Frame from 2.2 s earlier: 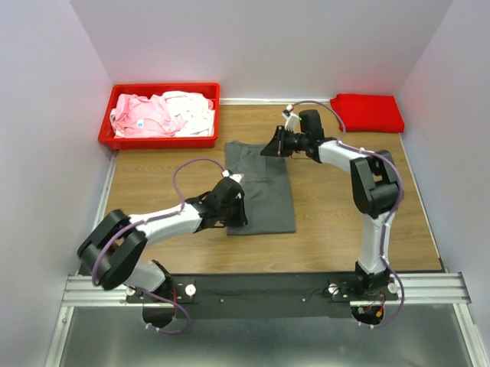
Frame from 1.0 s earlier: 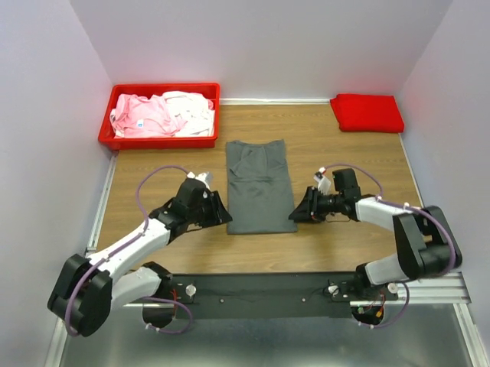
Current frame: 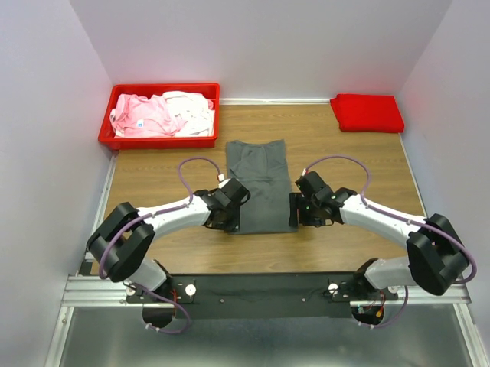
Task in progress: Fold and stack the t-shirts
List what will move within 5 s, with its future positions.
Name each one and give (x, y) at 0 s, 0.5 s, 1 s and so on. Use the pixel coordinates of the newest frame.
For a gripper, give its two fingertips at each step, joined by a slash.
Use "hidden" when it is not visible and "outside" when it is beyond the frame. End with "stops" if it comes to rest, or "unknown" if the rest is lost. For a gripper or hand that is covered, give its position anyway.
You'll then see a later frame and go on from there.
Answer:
grey t-shirt: (260, 188) (260, 188) (259, 188) (259, 189) (258, 194) (259, 234) (259, 207) (256, 203) stops
robot's left gripper: (225, 228)/(236, 229) (236, 230)/(236, 230) (237, 231)/(237, 231) (236, 231)/(236, 231) (236, 232)/(236, 232) (245, 280)/(245, 280) (231, 219)/(231, 219) (222, 197)/(222, 197) (220, 198)/(220, 198) (205, 192)/(223, 189) (237, 204)/(239, 204)
robot's right gripper: (290, 223)/(306, 223) (289, 225)/(306, 224) (290, 226)/(298, 226) (290, 227)/(296, 227) (292, 228)/(292, 228) (298, 272)/(298, 272) (297, 206)/(297, 206) (286, 179)/(286, 179) (280, 180)/(280, 180) (279, 175)/(287, 174) (267, 192)/(269, 191)

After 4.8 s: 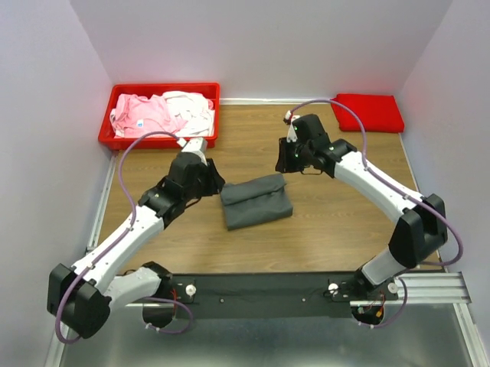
robot's left gripper: (217, 182)/(224, 181) (243, 216)/(246, 216) (241, 227)/(243, 227) (238, 202)/(241, 202) (228, 186)/(230, 185) (225, 184)/(228, 183) (235, 213)/(237, 212) (229, 222)/(230, 221) (217, 202)/(227, 199) (217, 198)/(227, 195) (233, 172)/(233, 172)
robot's right gripper: (276, 170)/(280, 169) (259, 197)/(260, 197) (253, 167)/(254, 167) (259, 170)/(260, 170) (261, 178)/(262, 178) (269, 172)/(271, 174) (279, 201)/(282, 204) (290, 210)/(292, 213) (250, 206)/(253, 210) (249, 193)/(251, 197) (271, 159)/(273, 164)

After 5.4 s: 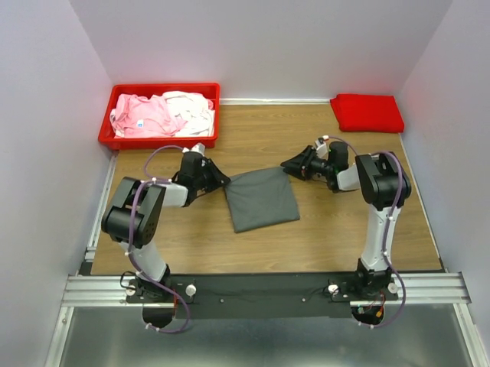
grey t-shirt: (261, 199) (261, 199) (260, 199) (260, 199) (258, 199) (257, 200) (262, 191) (282, 164) (317, 127) (338, 112) (350, 108)
robot's left gripper: (226, 180)/(229, 178) (265, 176)/(279, 180) (293, 209)/(301, 215) (294, 213)/(300, 218) (288, 216)/(288, 216) (290, 212)/(290, 212) (288, 210)/(295, 215) (236, 153)/(254, 156) (184, 181)/(205, 179) (175, 178)/(197, 175) (177, 180)/(198, 177)
robot's right gripper: (281, 164)/(283, 169) (311, 158)/(327, 167) (329, 195)/(349, 207) (329, 195)/(350, 207) (307, 196)/(321, 207) (284, 192)/(290, 205) (279, 200)/(279, 200) (303, 161)/(303, 161) (335, 117)/(335, 117) (362, 100)/(362, 100) (376, 96)/(376, 96)

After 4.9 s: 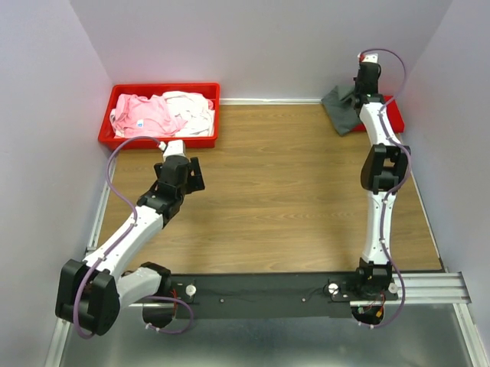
grey t-shirt: (345, 109) (359, 109) (362, 111) stops
robot's right gripper: (370, 95)/(370, 95) (383, 112)/(386, 112) (377, 116)/(392, 120) (372, 114)/(389, 117) (371, 111)/(388, 115) (378, 101)/(395, 110) (385, 104)/(395, 114) (381, 90)/(395, 98) (363, 97)/(373, 98) (356, 108)/(364, 108) (361, 110)/(365, 110)

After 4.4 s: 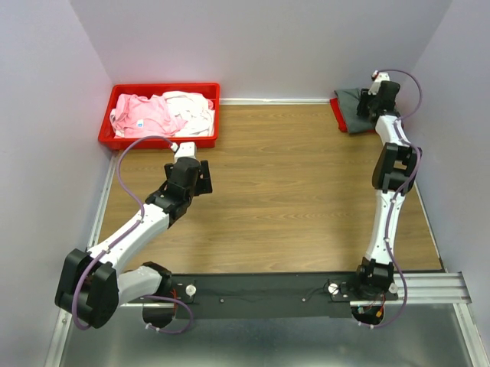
robot's left gripper: (185, 181)/(206, 179) (185, 181)/(207, 179) (186, 181)/(207, 179) (186, 181)/(208, 179) (187, 181)/(208, 180) (188, 181)/(209, 180) (190, 179)/(211, 179) (192, 174)/(215, 174) stops
robot's right gripper: (356, 108)/(365, 108) (360, 109)/(365, 110) (366, 105)/(367, 105) (368, 104)/(368, 104) (380, 99)/(380, 99) (387, 90)/(405, 92) (382, 78)/(401, 83) (363, 113)/(375, 127) (376, 114)/(377, 132) (375, 117)/(370, 133) (370, 125)/(370, 126)

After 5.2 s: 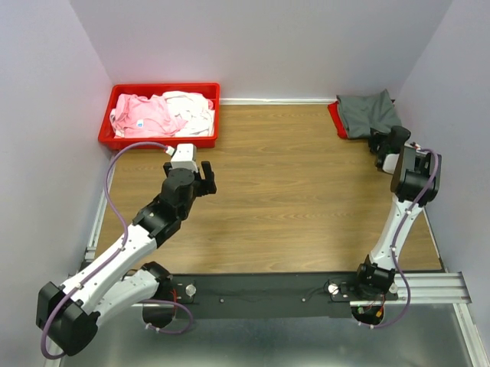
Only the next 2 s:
robot's left gripper: (190, 173)/(212, 173) (189, 172)/(211, 172) (161, 168)/(184, 164) (141, 177)/(163, 171) (131, 183)/(152, 173)
robot's right gripper: (370, 131)/(369, 133) (373, 127)/(369, 145) (391, 124)/(401, 146) (392, 163)/(415, 179) (389, 170)/(416, 184)

